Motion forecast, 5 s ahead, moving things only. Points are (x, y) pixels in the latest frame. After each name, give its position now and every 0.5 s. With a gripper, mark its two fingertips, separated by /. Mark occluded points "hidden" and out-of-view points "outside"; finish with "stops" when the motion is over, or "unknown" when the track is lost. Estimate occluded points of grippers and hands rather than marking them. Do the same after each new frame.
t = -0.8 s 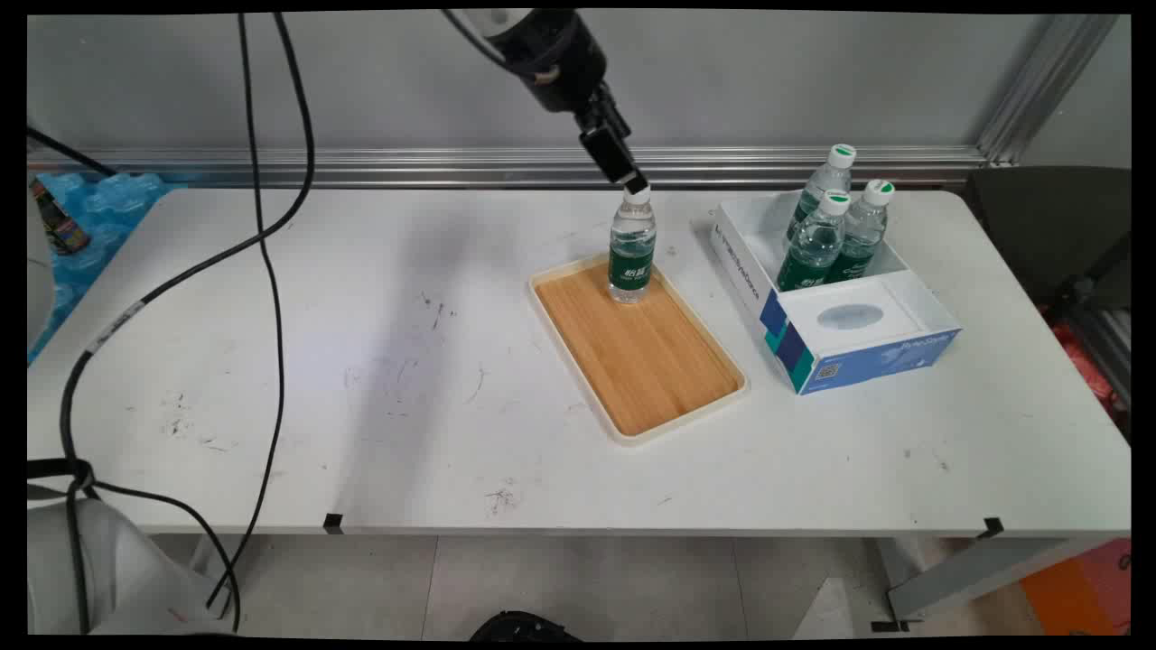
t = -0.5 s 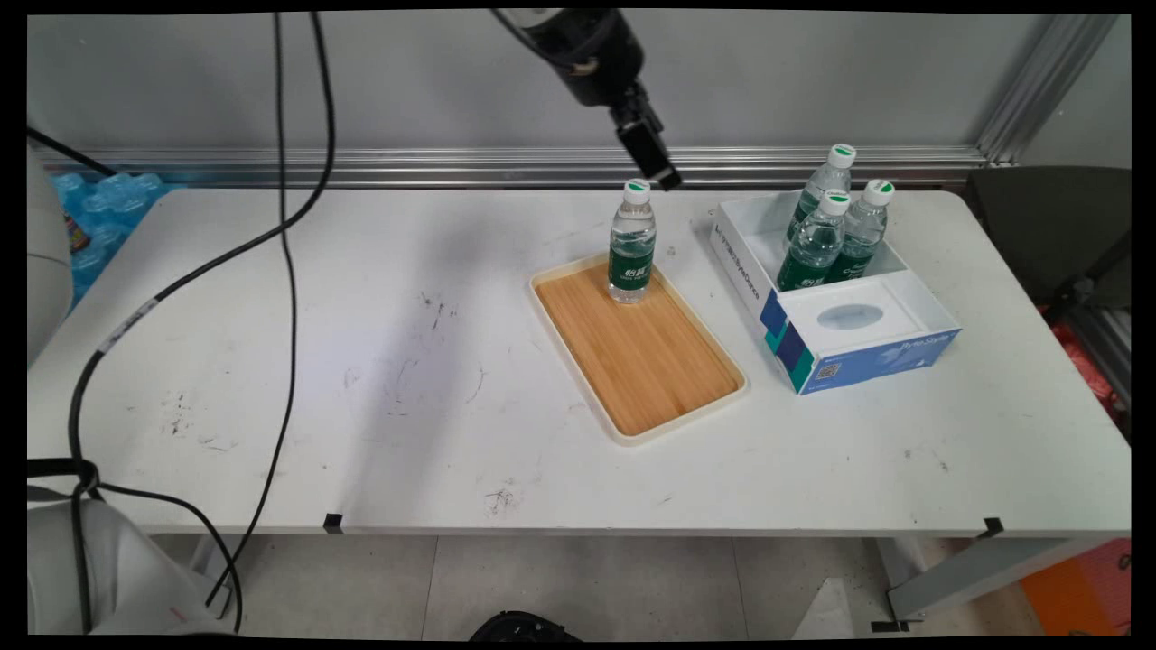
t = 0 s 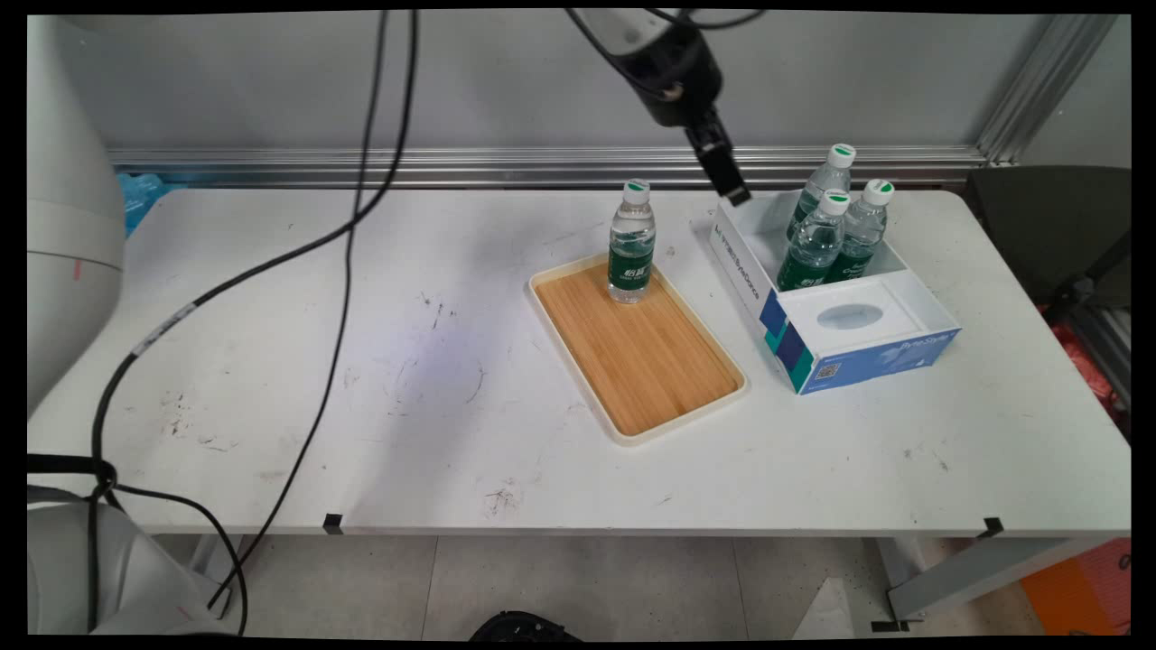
water bottle with green label: (811, 255) (811, 255) (811, 255) (813, 253) (816, 247) (822, 223) (824, 188) (805, 158) (741, 166) (688, 203) (670, 244)
black robot gripper: (741, 200)/(724, 179) (785, 238)/(767, 213) (811, 257)/(792, 231) (830, 267)/(812, 243) (836, 260)/(822, 240) (842, 236)/(828, 216) (844, 202)/(830, 183) (826, 177)/(811, 159) (762, 188)/(749, 170) (708, 226)/(697, 207) (688, 265)/(677, 246)

